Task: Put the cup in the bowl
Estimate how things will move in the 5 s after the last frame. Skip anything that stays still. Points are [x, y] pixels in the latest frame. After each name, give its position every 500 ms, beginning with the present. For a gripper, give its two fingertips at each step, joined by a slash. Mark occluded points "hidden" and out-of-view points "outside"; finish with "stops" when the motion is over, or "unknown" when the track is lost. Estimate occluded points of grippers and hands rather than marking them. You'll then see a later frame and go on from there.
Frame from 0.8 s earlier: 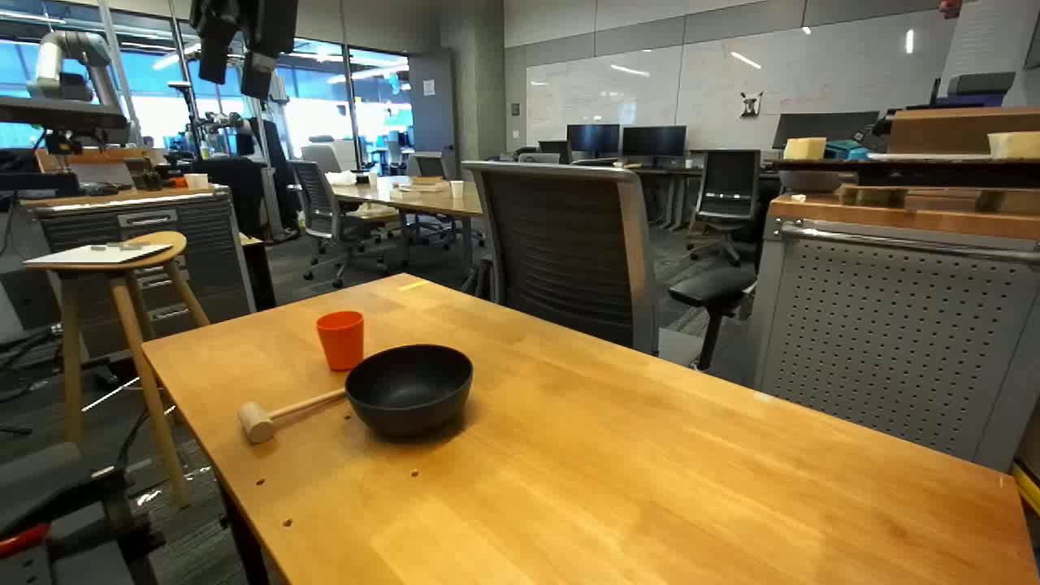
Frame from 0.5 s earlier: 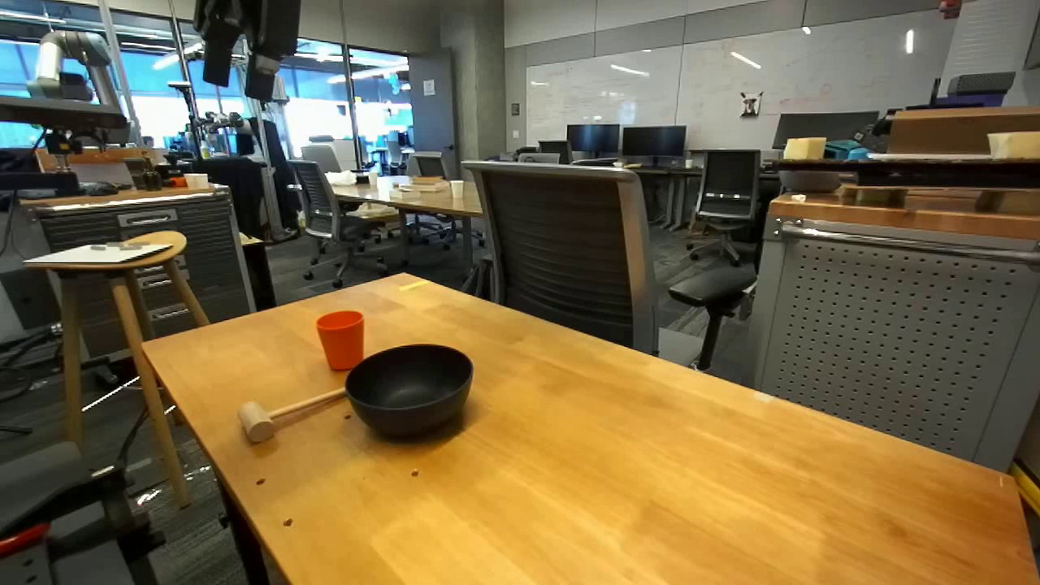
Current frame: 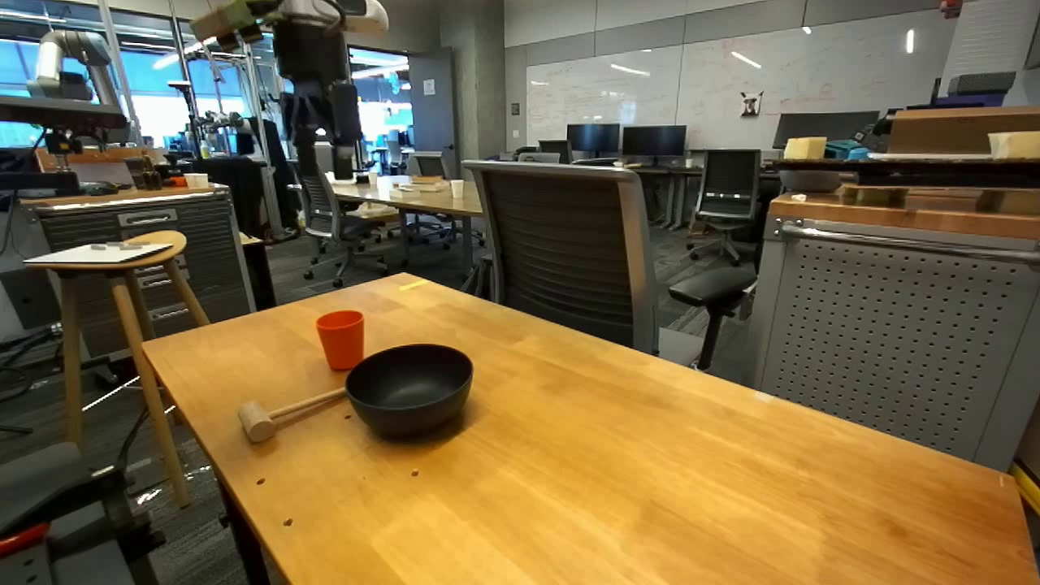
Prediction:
orange cup: [341, 340] [341, 340] [341, 340] [341, 340] [342, 341] [363, 334] [408, 308] [416, 311] [402, 374] [408, 389] [411, 388]
gripper: [346, 180]/[313, 178] [373, 260]/[348, 260] [362, 306]/[343, 303] [359, 331]/[343, 325] [346, 348]/[341, 343] [363, 338]/[362, 337] [422, 297]/[422, 297] [419, 300]/[419, 300] [397, 379]/[397, 378] [411, 389]/[411, 383] [422, 345]/[414, 331]

